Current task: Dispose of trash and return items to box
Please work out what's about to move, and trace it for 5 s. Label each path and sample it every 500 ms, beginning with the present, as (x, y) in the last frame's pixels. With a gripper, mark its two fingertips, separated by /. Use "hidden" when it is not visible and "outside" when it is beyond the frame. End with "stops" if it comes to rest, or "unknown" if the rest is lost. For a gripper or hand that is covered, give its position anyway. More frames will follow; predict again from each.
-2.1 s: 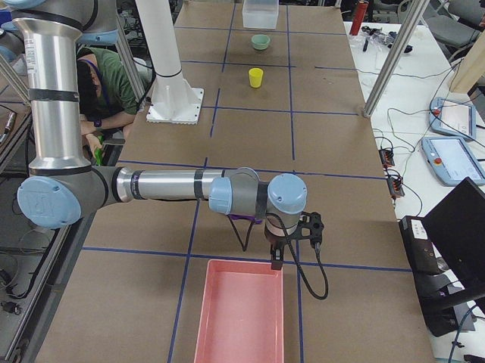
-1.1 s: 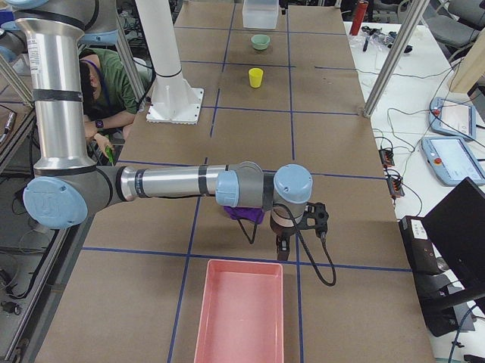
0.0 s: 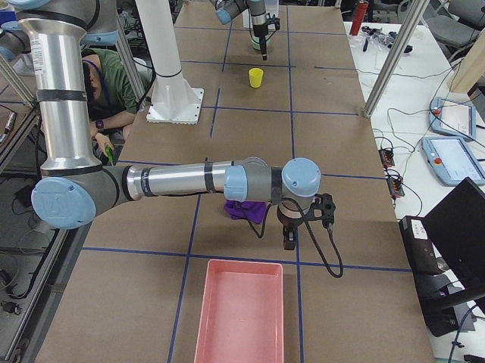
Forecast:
purple cloth: (246, 209) (246, 209) (246, 209) (246, 209) (246, 209) (246, 208) (246, 207) (247, 206) (248, 206) (249, 206) (259, 192)
yellow cup: (255, 77) (255, 77) (255, 77) (256, 75) (258, 72) (268, 55) (280, 36) (288, 21) (293, 11) (297, 1) (285, 1)
robot's left gripper: (265, 56)/(265, 63) (260, 65)/(260, 73) (255, 71)/(254, 79) (255, 75)/(255, 78) (257, 71)/(257, 72) (268, 53)/(268, 53) (282, 33)/(281, 33) (291, 16)/(291, 16) (297, 1)/(297, 1) outside outside
robot's right gripper: (287, 217)/(287, 244) (287, 217)/(287, 244) (287, 215)/(287, 243) (287, 214)/(288, 242) (287, 210)/(287, 237) (280, 187)/(279, 209) (258, 192)/(255, 211) (243, 194)/(241, 213) (238, 200)/(238, 211) (245, 197)/(245, 198) (253, 172)/(253, 173)

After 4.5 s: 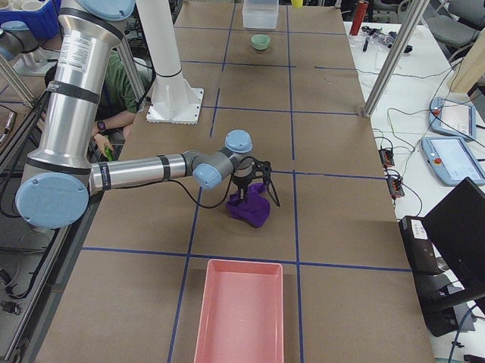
purple cloth: (249, 206) (260, 192) (270, 177) (280, 179) (288, 195) (285, 211) (283, 223) (282, 240) (281, 263) (281, 286) (279, 290)
yellow cup: (297, 1) (285, 1) (272, 1) (266, 3) (265, 5) (265, 8) (266, 10) (267, 11) stops
robot's left gripper: outside outside outside (265, 3)/(265, 3) (265, 7)/(265, 7) (264, 10)/(264, 10) (267, 7)/(264, 12) (279, 3)/(275, 9) (279, 13)/(275, 19) (266, 27)/(263, 32) (260, 35)/(258, 40)
robot's right gripper: (245, 196)/(245, 198) (254, 171)/(253, 172) (263, 150)/(263, 152) (277, 150)/(277, 152) (279, 175)/(279, 177) (276, 191)/(276, 193) (274, 198)/(275, 200) (272, 223)/(272, 225) (270, 249)/(271, 251) (273, 270)/(273, 272) (272, 274)/(272, 276)

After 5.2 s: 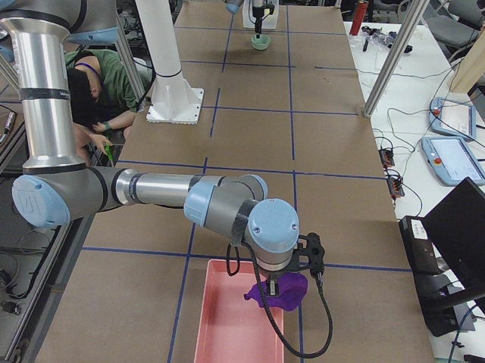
purple cloth: (278, 291) (276, 303) (273, 311) (271, 311) (269, 310) (268, 307) stops
pale green bowl: (261, 42) (260, 42) (259, 42) (258, 42) (259, 36) (264, 21) (267, 3) (262, 2) (259, 2) (259, 4) (259, 6)
robot's left gripper: (260, 37)/(258, 41) (260, 41)/(260, 42) (260, 41)/(260, 41) (260, 41)/(260, 41) (259, 37)/(259, 37) (267, 20)/(267, 20) outside outside outside outside outside
robot's right gripper: (271, 275)/(271, 278) (270, 285)/(271, 287) (264, 285)/(265, 304) (257, 276)/(258, 312) (255, 273)/(256, 309) (258, 266)/(259, 302) (259, 259)/(261, 294) (262, 234)/(261, 265) (259, 225)/(261, 253) (260, 220)/(262, 247) (262, 218)/(265, 244)

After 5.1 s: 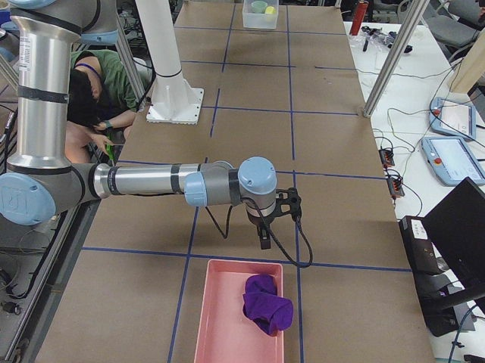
robot's left gripper: outside outside outside outside outside outside/(272, 2) stops
robot's right gripper: (262, 218)/(265, 245) (255, 223)/(258, 250) (251, 231)/(253, 258) (251, 231)/(251, 258) (257, 224)/(257, 251) (270, 227)/(270, 254) (271, 227)/(271, 254) stops

